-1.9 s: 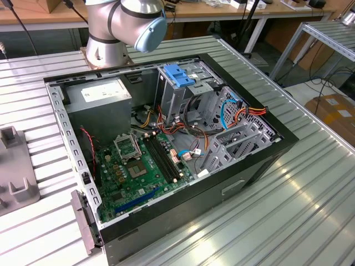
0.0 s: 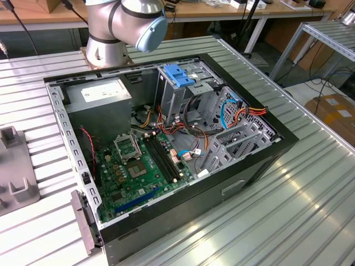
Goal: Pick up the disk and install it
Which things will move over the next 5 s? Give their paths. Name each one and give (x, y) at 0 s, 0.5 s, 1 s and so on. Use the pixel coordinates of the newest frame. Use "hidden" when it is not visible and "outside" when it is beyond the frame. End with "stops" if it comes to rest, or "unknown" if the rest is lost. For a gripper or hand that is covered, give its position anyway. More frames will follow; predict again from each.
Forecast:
hard disk in blue caddy: hidden hidden hidden hidden (0, 78) (1, 80) (1, 83) (2, 86) (2, 89) (3, 92) (3, 94)

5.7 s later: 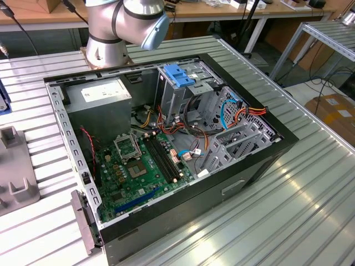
hard disk in blue caddy: (3, 99) (4, 102) (5, 104) (5, 103) (5, 102) (6, 101) (6, 99) (6, 98) (7, 96) (7, 95) (7, 93)

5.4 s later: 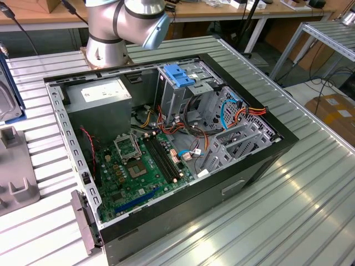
hard disk in blue caddy: (8, 92) (8, 90) (9, 89) (9, 87) (9, 86) (10, 84) (10, 83) (10, 82) (11, 81) stops

